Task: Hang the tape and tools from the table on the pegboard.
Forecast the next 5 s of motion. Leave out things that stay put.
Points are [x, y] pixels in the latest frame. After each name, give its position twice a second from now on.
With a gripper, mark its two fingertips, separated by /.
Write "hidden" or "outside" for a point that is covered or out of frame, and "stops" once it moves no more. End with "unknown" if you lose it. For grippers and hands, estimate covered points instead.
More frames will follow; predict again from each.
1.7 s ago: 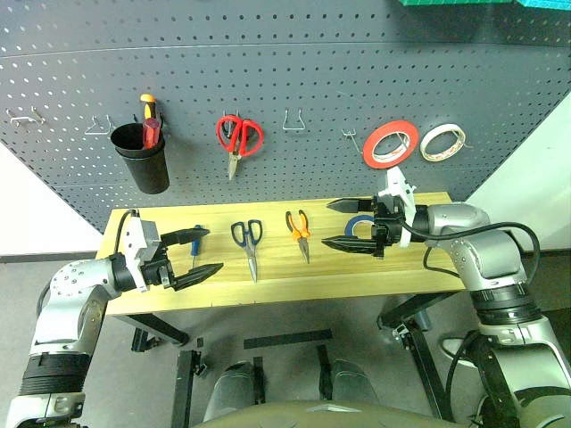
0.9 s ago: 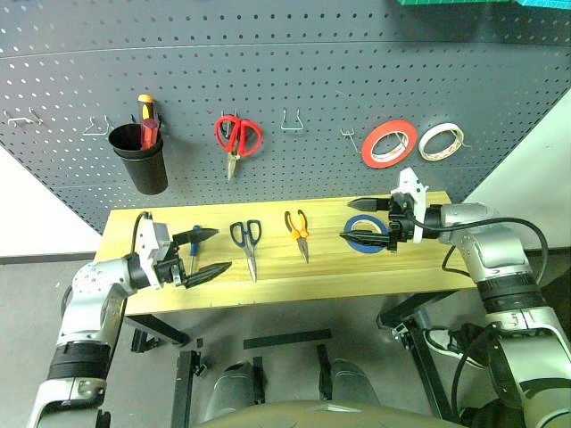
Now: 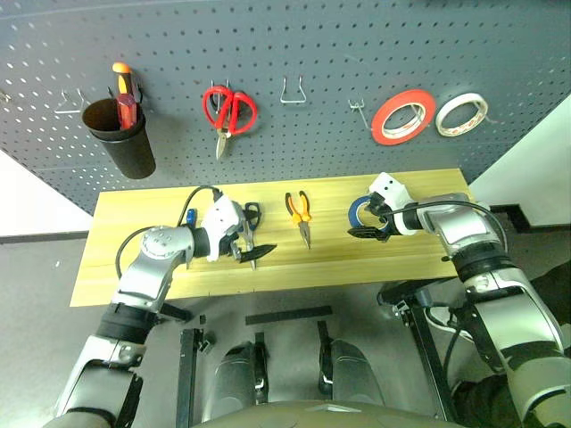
blue tape roll: [370, 215] [369, 209] [368, 202] [368, 198] [371, 176] [371, 140] [359, 123] [350, 120] [345, 126] [347, 123] [354, 108]
orange-handled pliers: [301, 217] [301, 210] [301, 204] [302, 202] [302, 205] [300, 213] [296, 220] [293, 220] [295, 220] [295, 217] [296, 208]
blue-handled scissors: [248, 230] [247, 224] [245, 219] [245, 216] [245, 218] [245, 226] [243, 234] [241, 235] [242, 233] [242, 231] [240, 223]
blue-handled screwdriver: [189, 236] [187, 231] [184, 225] [184, 223] [185, 226] [187, 234] [186, 241] [183, 243] [185, 242] [184, 240] [181, 233]
left gripper: [261, 214]/[277, 245] [271, 210]/[287, 241] [281, 205]/[296, 236] [275, 199]/[289, 233] [250, 180]/[265, 221] [245, 155]/[264, 198] [251, 151]/[272, 192] [244, 168]/[265, 206] [237, 184]/[257, 218] [229, 196]/[249, 226] [224, 207]/[245, 233]
right gripper: [364, 208]/[347, 231] [360, 204]/[352, 225] [357, 200]/[357, 219] [357, 204]/[357, 218] [363, 192]/[355, 205] [362, 159]/[352, 172] [348, 141]/[338, 152] [345, 138]/[330, 156] [339, 159]/[324, 190] [324, 170]/[309, 202] [308, 174]/[296, 206]

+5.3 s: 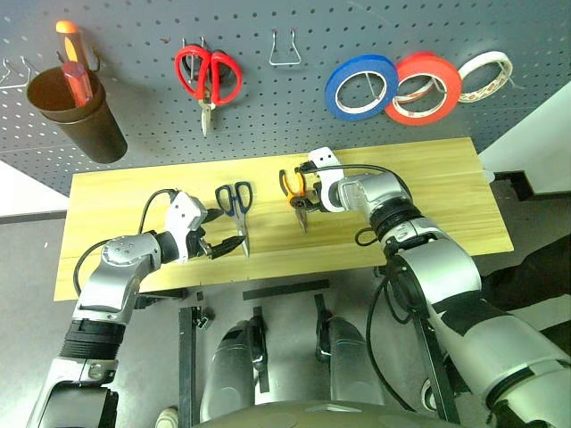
blue tape roll: [361, 87] [371, 86] [367, 85] [369, 84] [379, 93] [369, 107] [359, 121] [351, 133] [349, 135] [350, 135] [354, 135]
orange-handled pliers: [296, 197] [297, 195] [296, 194] [295, 197] [288, 175] [290, 122] [293, 69] [295, 32] [293, 67] [292, 90] [296, 93]
blue-handled scissors: [237, 212] [243, 210] [241, 210] [242, 210] [247, 211] [246, 219] [245, 227] [244, 235] stops
blue-handled screwdriver: [176, 223] [179, 218] [178, 218] [178, 218] [186, 218] [186, 226] [187, 233] [188, 240] stops
left gripper: [225, 211]/[246, 237] [220, 218]/[243, 242] [216, 218]/[239, 243] [215, 216]/[238, 241] [219, 187]/[241, 217] [208, 171]/[234, 201] [198, 154]/[226, 185] [189, 141]/[220, 174] [192, 144]/[224, 177] [194, 153]/[226, 184] [203, 180]/[234, 203]
right gripper: [299, 170]/[291, 202] [287, 170]/[280, 199] [280, 177]/[282, 202] [285, 185]/[292, 202] [290, 169]/[280, 183] [290, 118]/[279, 128] [290, 66]/[278, 73] [293, 32]/[279, 36] [297, 55]/[275, 71] [316, 42]/[280, 70] [331, 74]/[302, 97]

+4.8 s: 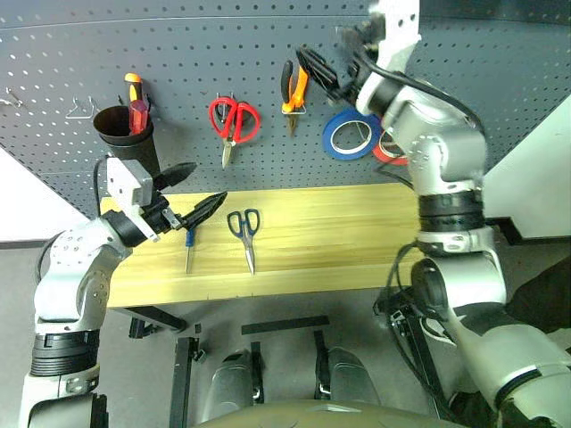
blue tape roll: [352, 135] [358, 135] [363, 129] [368, 115] [372, 108] [373, 106] [374, 106] [374, 112] [368, 123] [364, 128] [364, 129]
orange-handled pliers: [294, 94] [301, 92] [304, 83] [306, 66] [308, 57] [309, 54] [309, 53] [311, 59] [309, 73] [306, 82] [306, 83]
blue-handled scissors: [246, 236] [250, 236] [251, 231] [249, 223] [249, 220] [246, 217] [240, 211] [238, 204] [236, 165] [236, 136] [242, 128]
blue-handled screwdriver: [189, 243] [194, 241] [194, 236] [192, 229] [190, 225] [190, 224] [190, 224] [192, 226] [193, 233] stops
left gripper: [197, 164]/[227, 192] [211, 205]/[243, 219] [219, 229]/[254, 236] [225, 235]/[262, 239] [229, 232]/[264, 233] [239, 229]/[252, 229] [234, 223]/[243, 224] [230, 220]/[239, 225] [225, 188]/[234, 195] [226, 161]/[235, 168] [235, 151]/[243, 157]
right gripper: [337, 29]/[298, 48] [322, 141]/[308, 170] [317, 185]/[314, 218] [319, 188]/[317, 221] [325, 191]/[324, 225] [326, 177]/[321, 210] [329, 169]/[322, 201] [334, 146]/[330, 181] [338, 126]/[333, 164] [341, 120]/[334, 158] [343, 115]/[336, 152]

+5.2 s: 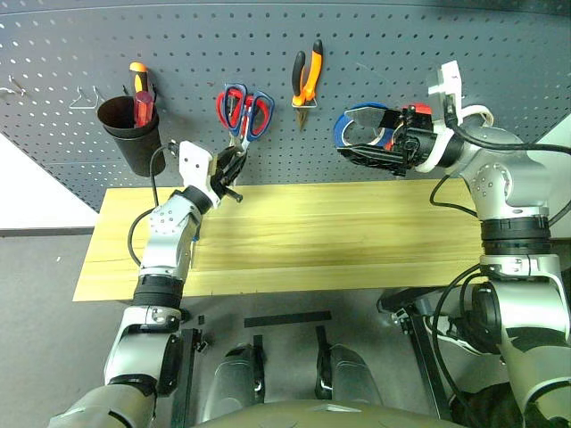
blue tape roll: [364, 129] [361, 128] [358, 128] [365, 129] [370, 128] [379, 113] [380, 111] [383, 113] [378, 120] [369, 130] [368, 133]
orange-handled pliers: [306, 84] [302, 84] [298, 85] [307, 85] [313, 82] [319, 61] [320, 58] [322, 60] [322, 69] [319, 82] [317, 86]
blue-handled scissors: [244, 125] [239, 129] [235, 133] [242, 131] [246, 129] [247, 113] [247, 111] [246, 110] [250, 116] [250, 126] [252, 129]
blue-handled screwdriver: [194, 237] [193, 238] [190, 239] [195, 235] [198, 232] [196, 223] [189, 222] [197, 196] [189, 132] [123, 31] [76, 18]
left gripper: [239, 146]/[247, 152] [223, 147]/[245, 158] [204, 148]/[244, 165] [174, 181]/[214, 190] [153, 206]/[194, 210] [167, 217]/[205, 218] [185, 219]/[193, 219] [196, 189]/[205, 193] [186, 125]/[199, 132] [116, 12]/[137, 18] [61, 0]/[79, 0]
right gripper: [344, 111]/[336, 149] [344, 110]/[336, 147] [342, 112]/[335, 149] [320, 149]/[315, 185] [298, 174]/[294, 210] [284, 164]/[277, 199] [286, 168]/[279, 202] [299, 146]/[294, 181] [316, 115]/[313, 148] [324, 78]/[319, 115] [327, 79]/[319, 116]

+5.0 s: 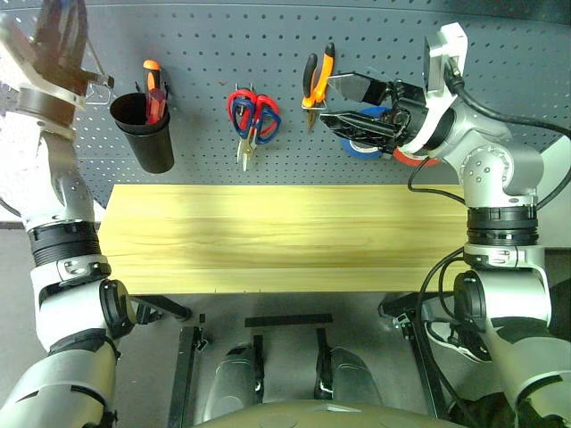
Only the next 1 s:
orange-handled pliers: [317, 86] [310, 86] [304, 86]
blue-handled scissors: [252, 129] [245, 131] [239, 131]
blue-handled screwdriver: [76, 18] [126, 92] [133, 121]
left gripper: [61, 0]/[79, 0] [88, 45]/[120, 48] [101, 25]/[141, 45]
right gripper: [327, 79]/[319, 116] [334, 81]/[325, 119] [349, 80]/[339, 116]

